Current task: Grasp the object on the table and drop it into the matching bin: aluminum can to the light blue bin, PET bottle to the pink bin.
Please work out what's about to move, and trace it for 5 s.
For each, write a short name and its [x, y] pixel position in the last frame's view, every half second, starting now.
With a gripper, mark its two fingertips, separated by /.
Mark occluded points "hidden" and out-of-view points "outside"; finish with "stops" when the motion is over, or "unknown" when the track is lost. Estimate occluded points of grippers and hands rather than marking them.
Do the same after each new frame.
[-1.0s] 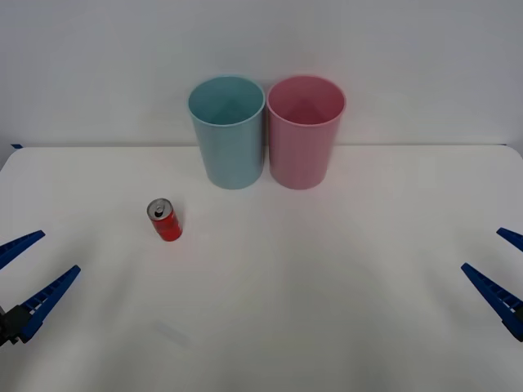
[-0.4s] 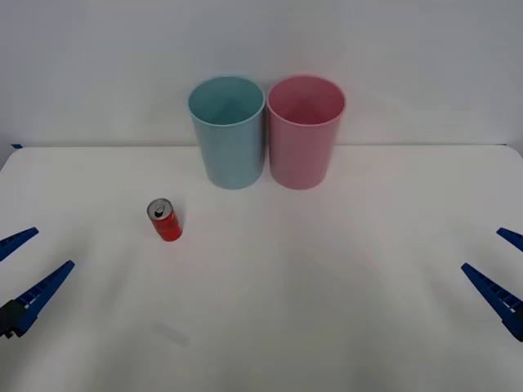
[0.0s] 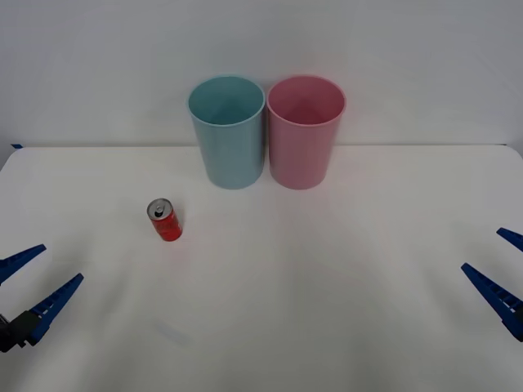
red aluminum can: [165, 220] [165, 220] [165, 220] [165, 220] [165, 220] [165, 220] [165, 220] [165, 220] [163, 216] [156, 202] [149, 186]
robot's left gripper: [77, 276]/[42, 248] [100, 285]/[61, 261] [120, 284]/[78, 265] [140, 272]/[97, 259] [162, 255]/[122, 245] [176, 239]/[136, 232] [185, 224]/[146, 217] [191, 213]/[154, 208] [181, 211]/[163, 208] [172, 209]/[170, 209] [169, 194]/[166, 193]

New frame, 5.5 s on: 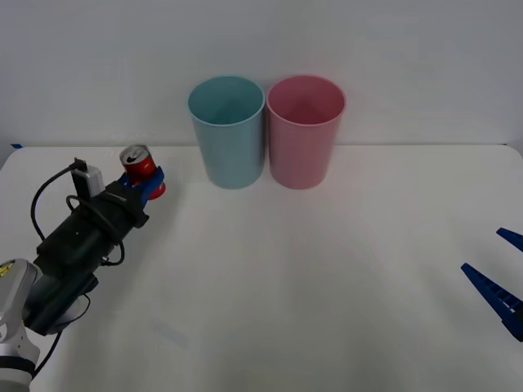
red aluminum can: [142, 171] [125, 135] [141, 98] [170, 67] [194, 49] [212, 79] hidden hidden hidden hidden hidden
robot's left gripper: [157, 166]/[154, 165] [136, 131]/[133, 131] [154, 83]/[151, 83] [183, 54]/[181, 54] [210, 44]/[207, 44] [224, 46]/[214, 43] [238, 50]/[200, 41] [216, 60]/[179, 51] [167, 88]/[130, 78] [110, 135]/[73, 117] [70, 193]/[32, 164]

